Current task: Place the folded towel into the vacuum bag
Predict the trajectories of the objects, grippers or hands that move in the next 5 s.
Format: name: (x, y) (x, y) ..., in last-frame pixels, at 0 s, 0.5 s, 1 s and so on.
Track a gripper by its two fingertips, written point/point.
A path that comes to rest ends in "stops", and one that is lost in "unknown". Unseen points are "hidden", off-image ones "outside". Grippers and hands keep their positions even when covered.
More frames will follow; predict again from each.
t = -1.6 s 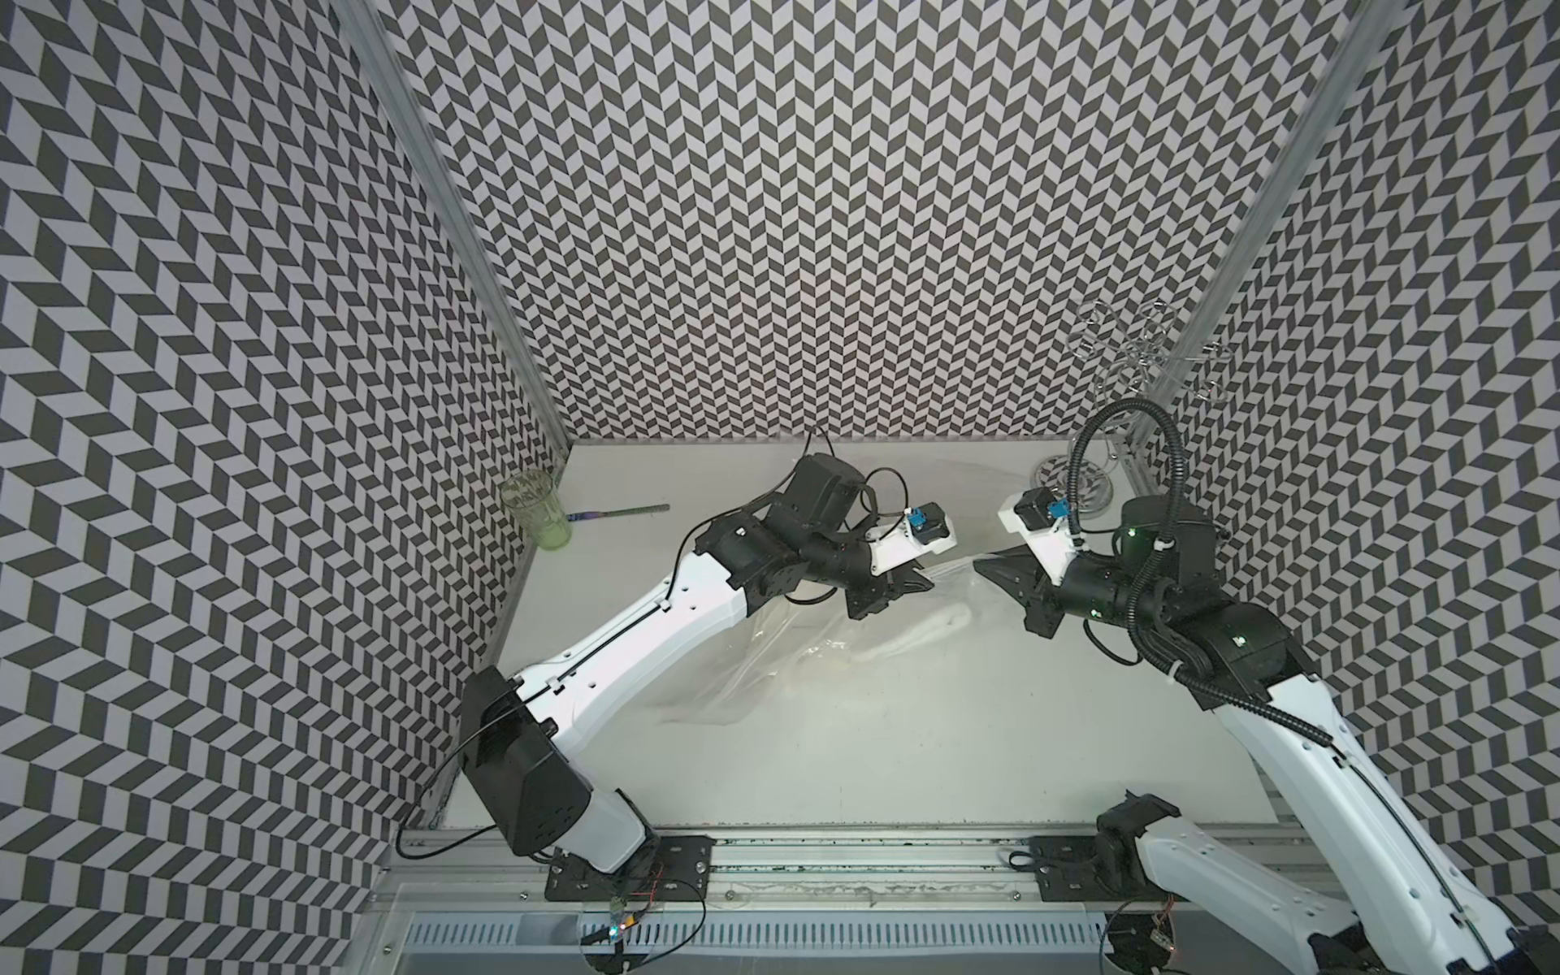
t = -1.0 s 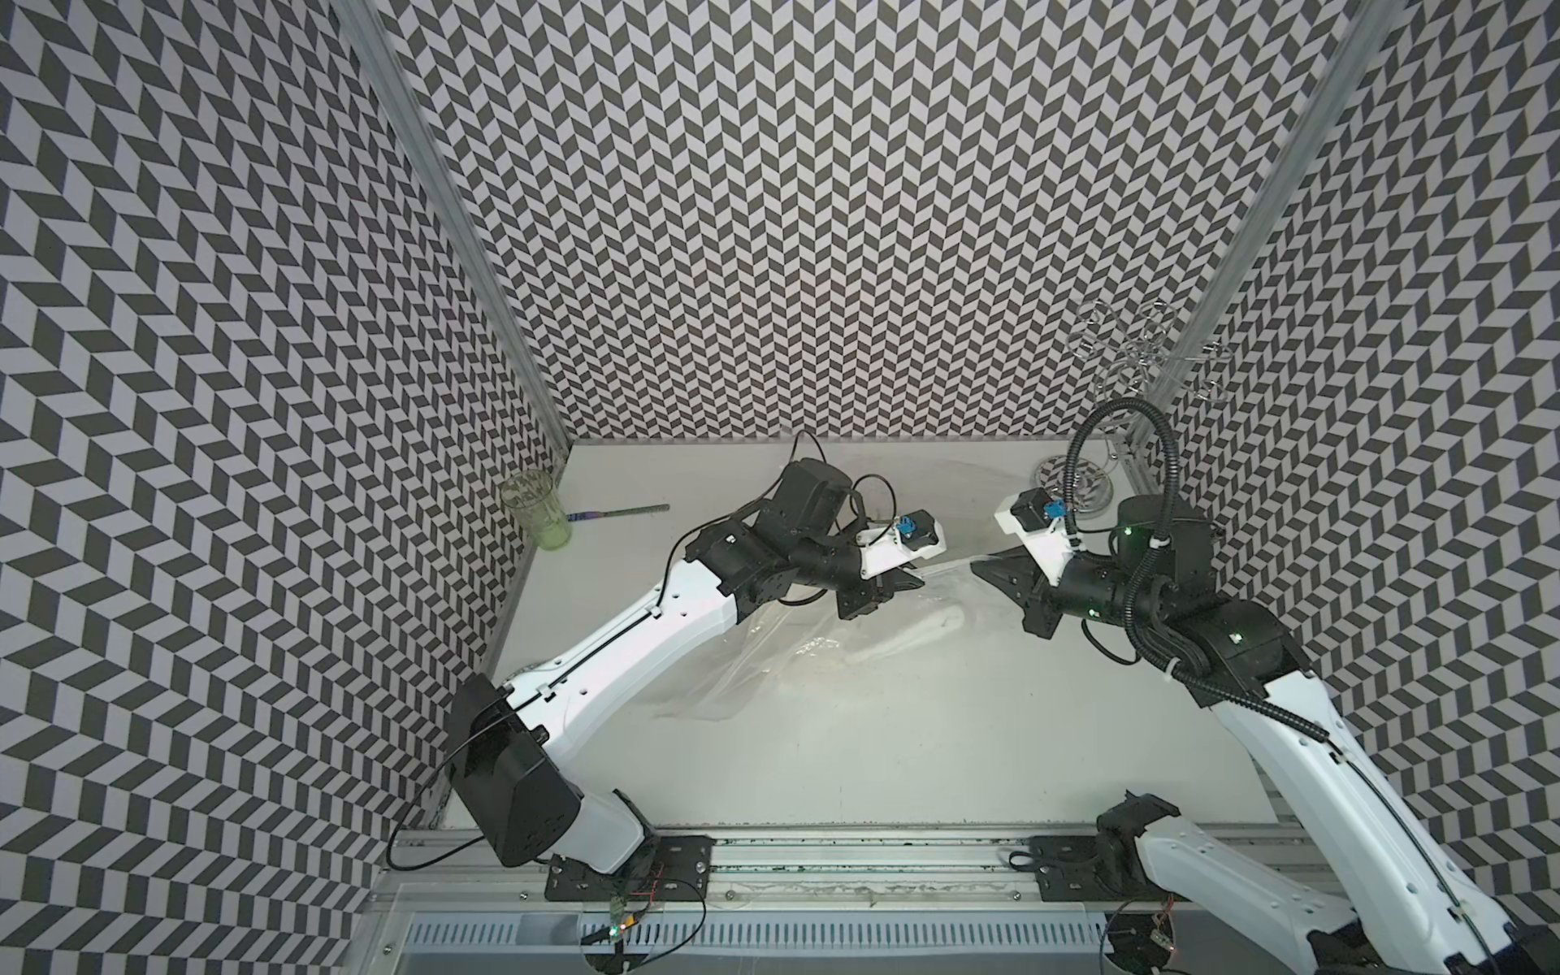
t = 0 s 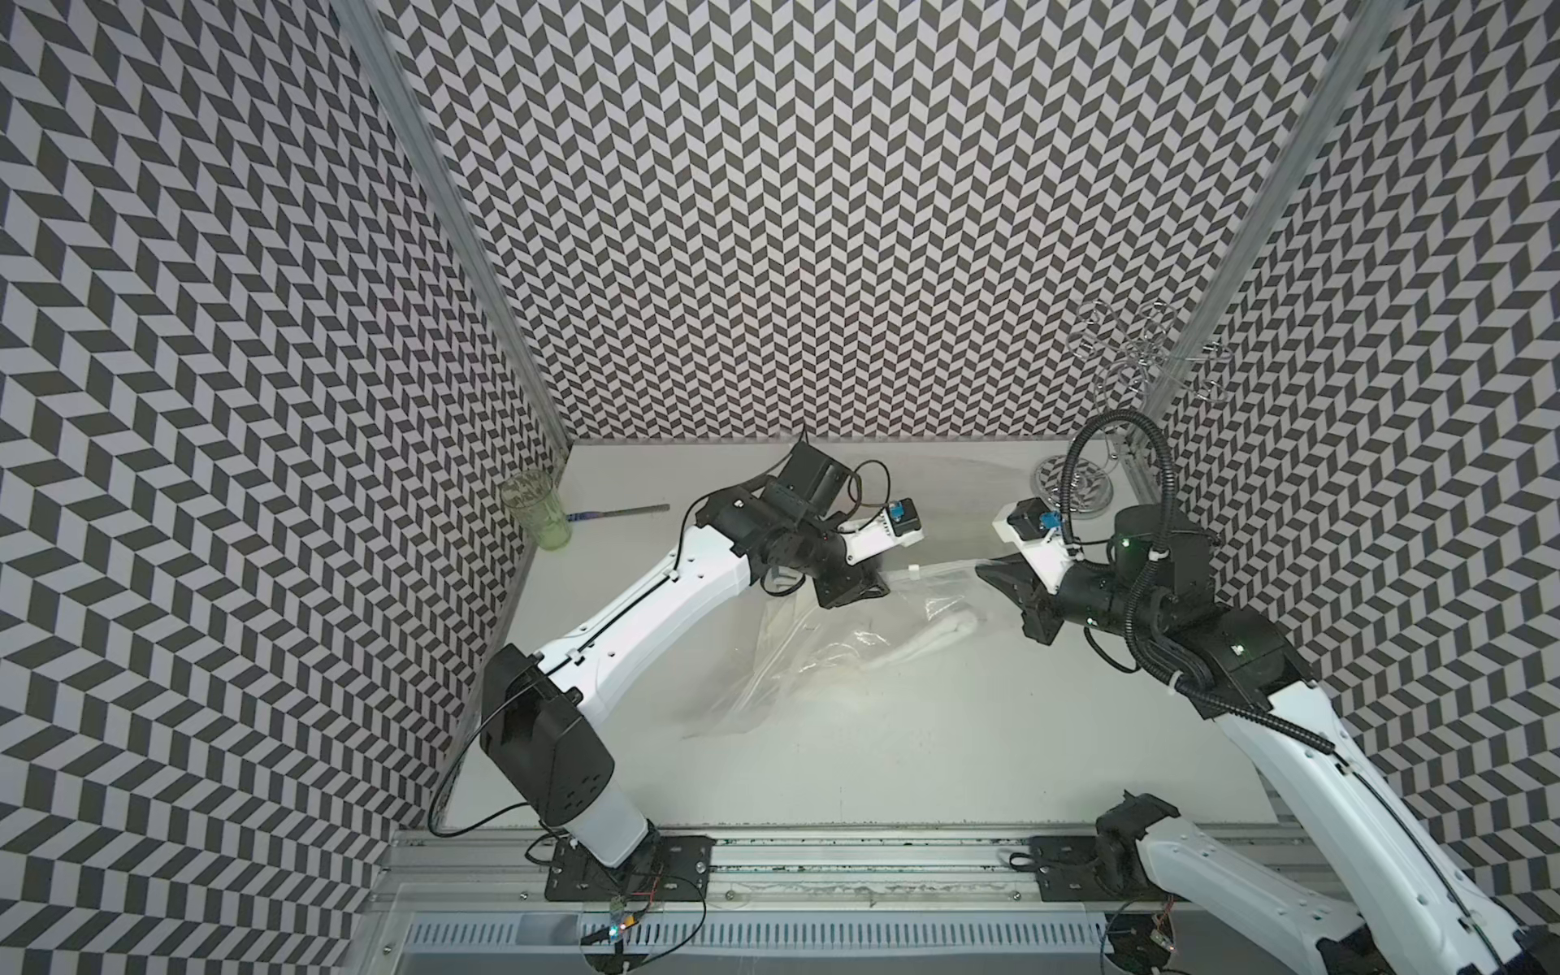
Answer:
robot's left gripper: (879, 567)/(887, 592) (916, 548)/(923, 578) (916, 555)/(921, 579) (916, 578)/(917, 582) (905, 580)/(906, 585) (898, 586)/(899, 591) (893, 586)/(894, 592) (892, 591)/(893, 596) (884, 610)/(886, 615) (882, 617)/(884, 622) (893, 591)/(895, 596)
robot's right gripper: (977, 570)/(978, 568) (972, 572)/(973, 570) (971, 573)/(971, 571) (970, 571)/(970, 570) (970, 561)/(971, 560) (975, 562)/(976, 561) (981, 559)/(982, 558) (1001, 549)/(1002, 548) (956, 608)/(973, 570) (942, 585)/(943, 583) (970, 554)/(971, 552)

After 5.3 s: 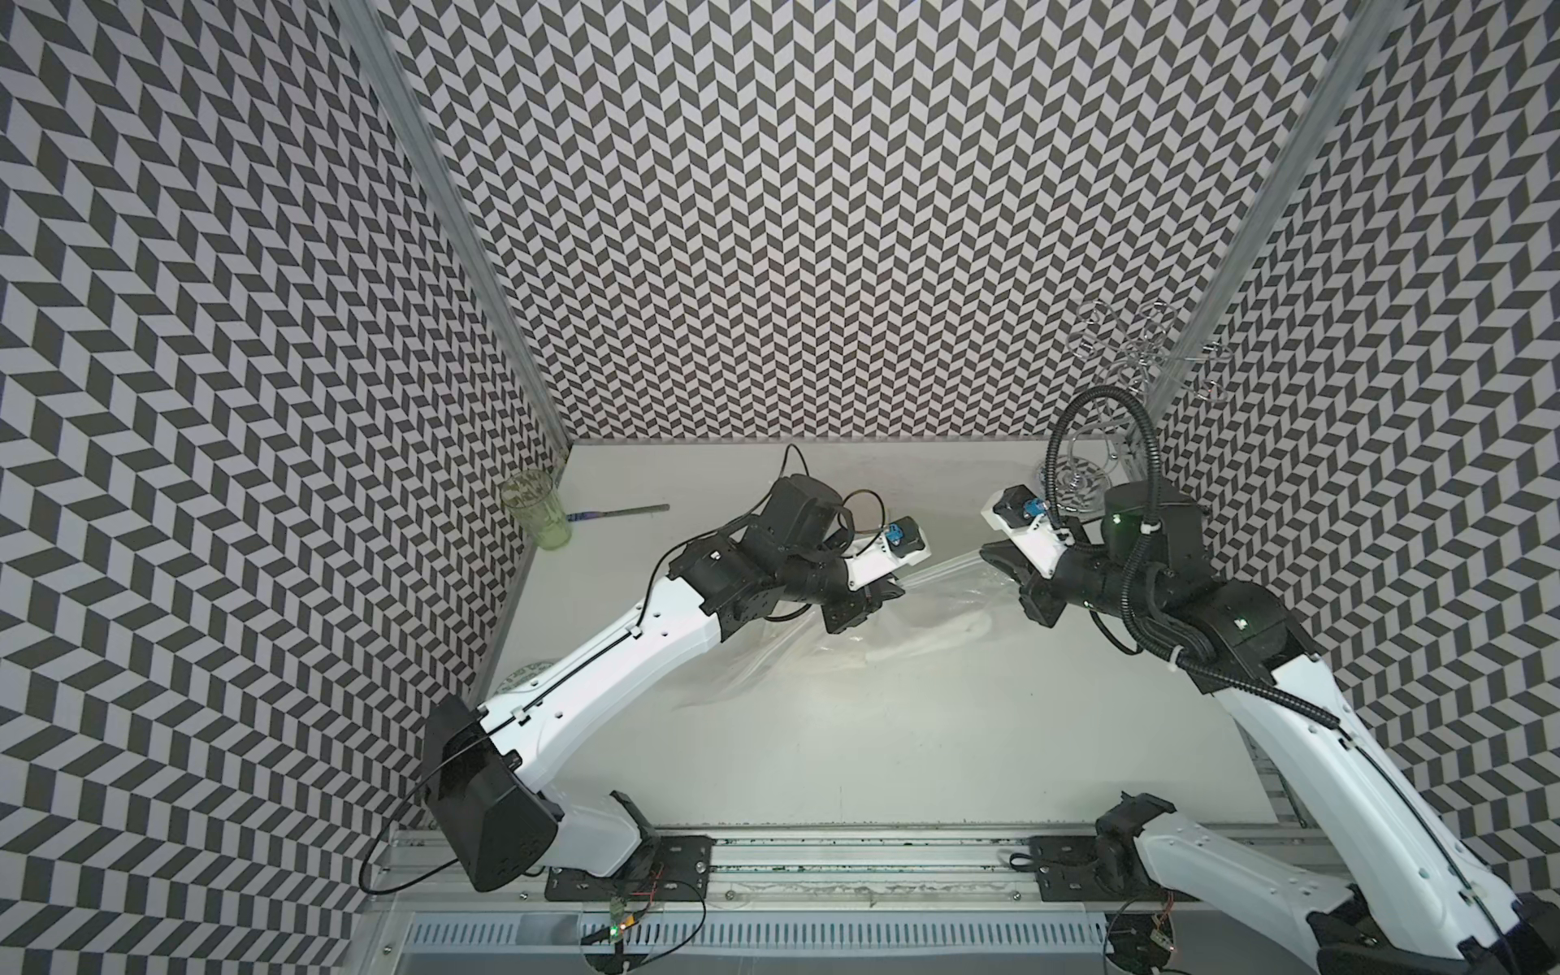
clear vacuum bag with folded towels: (882, 573) (897, 570) (921, 567) (942, 564) (954, 557) (961, 550) (966, 548) (975, 553) (994, 565) (980, 585) (887, 551)
robot's left gripper: (893, 586)/(895, 591) (895, 591)/(896, 597) (895, 608)/(896, 613) (892, 613)/(895, 618) (881, 626)/(883, 631) (883, 624)/(885, 629) (882, 627)/(885, 632) (878, 635)/(881, 640) (879, 680)/(881, 685) (883, 695)/(885, 699) (826, 660)/(831, 663)
robot's right gripper: (988, 550)/(989, 549) (1024, 531)/(1025, 530) (1069, 520)/(1071, 519) (1079, 483)/(1081, 482) (1087, 469)/(1088, 469) (1107, 447)/(1108, 446) (1113, 447)/(1115, 447) (1106, 448)/(1116, 444) (1032, 439)/(1061, 428) (942, 599)/(963, 597) (861, 561)/(881, 560)

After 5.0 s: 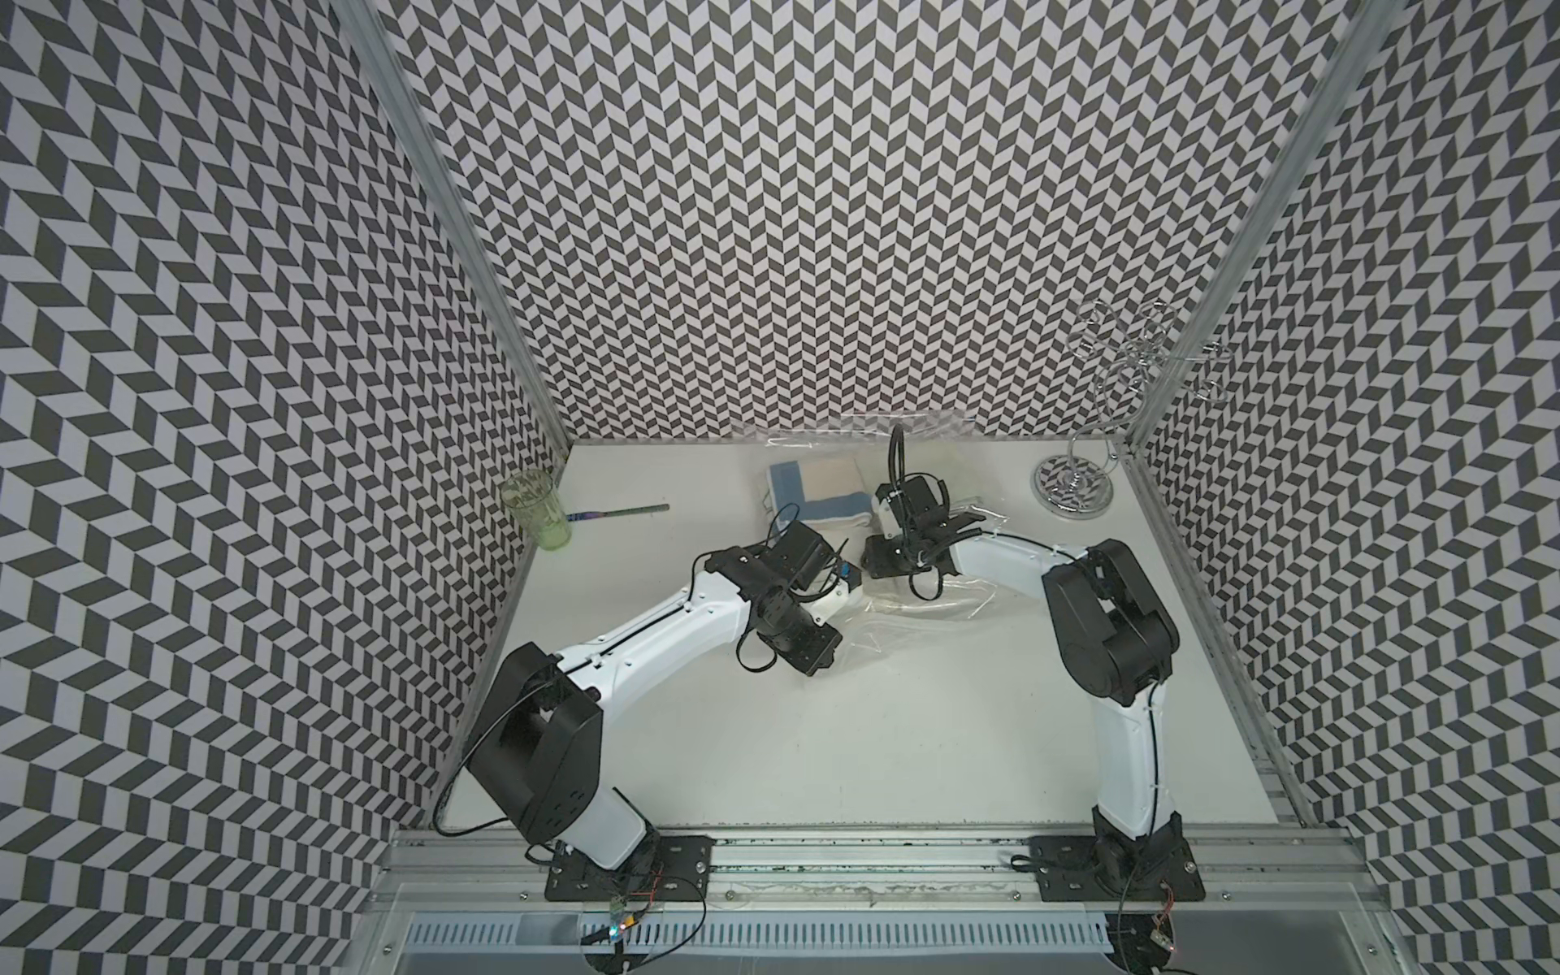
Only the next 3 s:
clear vacuum bag with folded towels: (887, 551) (889, 570) (891, 589) (892, 604) stops
robot's left gripper: (826, 660)/(831, 663) (790, 569)/(821, 585) (785, 578)/(815, 590) (735, 546)/(771, 553) (613, 566)/(658, 556) (618, 568)/(677, 560) (619, 566)/(680, 559)
robot's right gripper: (861, 561)/(881, 560) (904, 555)/(930, 555) (901, 667)/(925, 666) (922, 571)/(962, 567) (1040, 574)/(1105, 583) (1034, 562)/(1095, 569) (1040, 548)/(1103, 556)

